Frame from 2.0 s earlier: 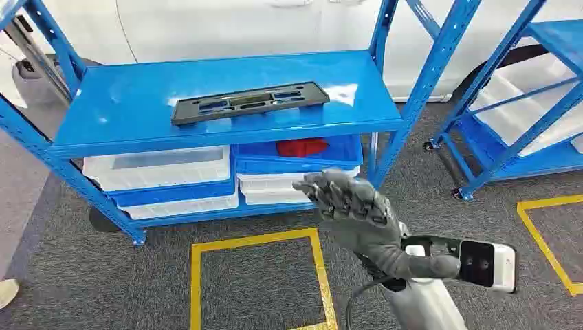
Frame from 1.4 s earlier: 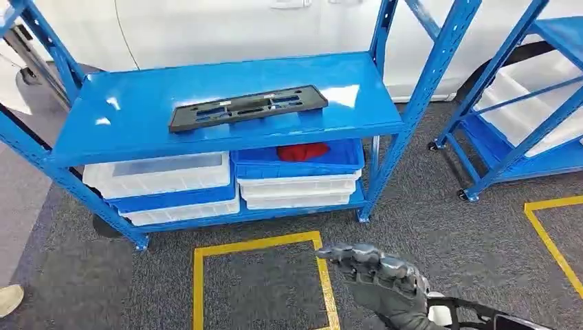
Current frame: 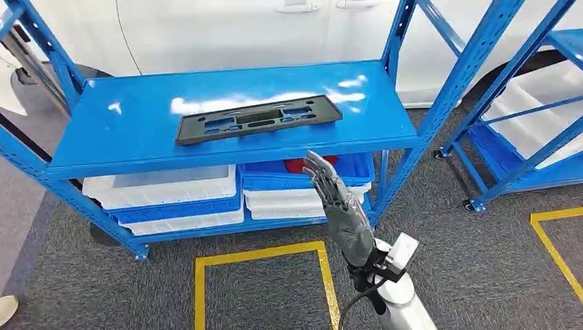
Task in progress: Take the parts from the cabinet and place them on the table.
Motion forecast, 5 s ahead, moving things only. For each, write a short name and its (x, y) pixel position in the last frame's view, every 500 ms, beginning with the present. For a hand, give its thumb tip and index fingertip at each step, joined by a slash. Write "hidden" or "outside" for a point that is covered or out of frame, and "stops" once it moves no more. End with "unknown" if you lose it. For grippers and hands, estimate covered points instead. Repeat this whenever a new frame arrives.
black plastic license plate holder: (259, 119) (259, 124) (255, 130) (258, 135) (260, 140) (264, 147) (260, 153) (260, 160) (260, 168) (263, 172) (261, 174)
right robot hand: (356, 200)/(309, 151) (347, 197)/(309, 147) (333, 194)/(301, 147) (329, 196)/(298, 149) (326, 198)/(294, 150) (325, 200)/(291, 153) (315, 205)/(282, 155) (302, 212)/(270, 161) (290, 220)/(259, 166) (253, 241)/(250, 176) (246, 240)/(237, 184)

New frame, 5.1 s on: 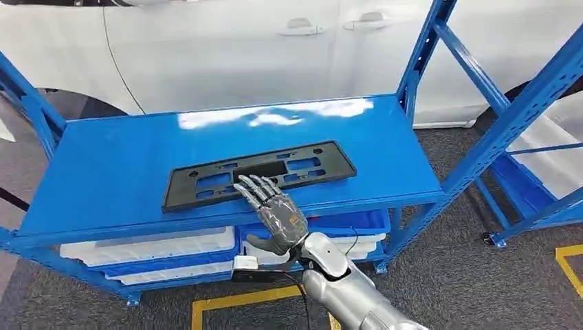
black plastic license plate holder: (260, 175) (264, 176) (257, 187) (261, 191) (263, 193) (262, 195) (261, 197) (267, 195) (278, 191) (291, 187) (309, 189)
right robot hand: (247, 238)/(234, 185) (220, 240)/(219, 178) (209, 242)/(210, 180) (212, 242)/(213, 180) (227, 234)/(217, 181) (238, 224)/(216, 181) (239, 216)/(209, 184) (240, 209)/(220, 191) (247, 204)/(235, 193) (256, 200)/(246, 189) (283, 201)/(267, 202)

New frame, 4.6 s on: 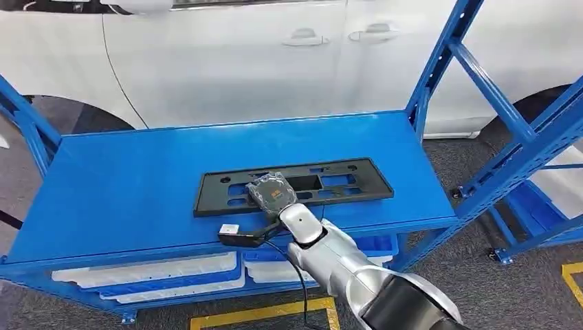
black plastic license plate holder: (293, 187) (312, 190) (332, 192) (351, 195) (353, 193) (350, 205) (353, 198) (351, 161) (349, 170) (339, 181) (315, 152)
right robot hand: (258, 199)/(248, 189) (289, 201)/(272, 205) (320, 204)/(296, 222) (351, 206)/(321, 239) (353, 208)/(321, 244) (347, 216)/(316, 249) (353, 207)/(322, 241) (363, 171)/(328, 216) (356, 184)/(324, 223) (344, 189)/(317, 223) (344, 136)/(315, 185)

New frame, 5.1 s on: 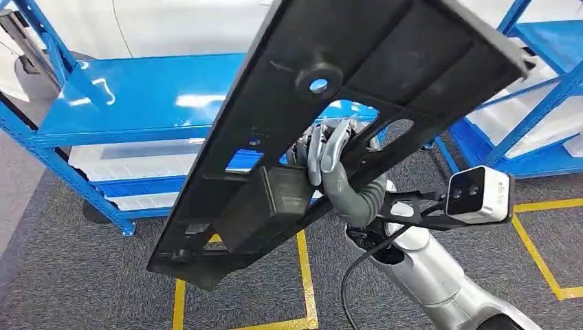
black plastic license plate holder: (310, 146) (320, 212) (331, 278) (321, 322) (300, 300) (291, 257) (294, 237) (304, 240) (312, 248) (321, 246) (331, 246)
right robot hand: (344, 125)/(315, 178) (340, 200)/(317, 234) (335, 274)/(318, 291) (326, 324)/(313, 327) (313, 301)/(302, 307) (302, 255)/(292, 271) (307, 228)/(295, 251) (319, 227)/(305, 251) (330, 236)/(315, 260) (342, 231)/(324, 257) (348, 234)/(330, 258)

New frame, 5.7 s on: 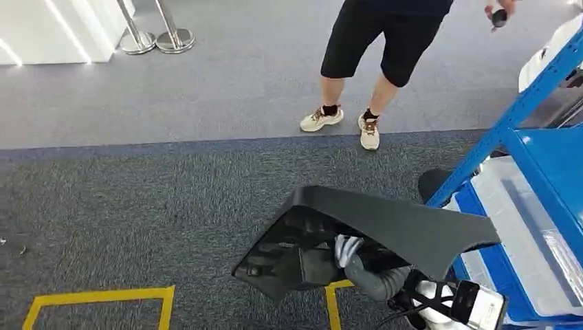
black plastic license plate holder: (344, 246) (323, 287) (323, 308) (332, 312) (334, 312) (332, 301) (329, 290) (323, 270) (321, 256) (317, 257) (319, 261)
right robot hand: (356, 238)/(340, 259) (329, 285)/(319, 297) (328, 308)/(320, 319) (335, 309)/(325, 322) (338, 310)/(327, 323) (341, 294)/(327, 310) (344, 278)/(327, 298) (345, 258)/(328, 281) (342, 244)/(325, 268) (336, 244)/(320, 270) (338, 250)/(321, 274)

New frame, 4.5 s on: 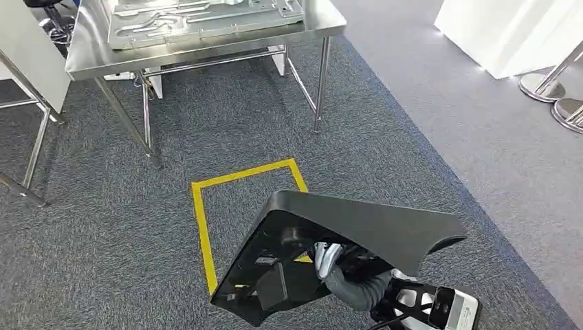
black plastic license plate holder: (317, 257) (319, 261) (322, 267) (325, 282) (328, 295) (331, 299) (334, 297) (337, 295) (339, 293) (342, 292) (344, 292)
right robot hand: (336, 244)/(320, 270) (338, 250)/(321, 274) (343, 256)/(324, 282) (345, 271)/(327, 294) (347, 284)/(329, 306) (349, 290)/(330, 313) (352, 289)/(332, 312) (355, 287)/(334, 310) (358, 286)/(337, 309) (360, 285)/(339, 309) (363, 284)/(341, 309)

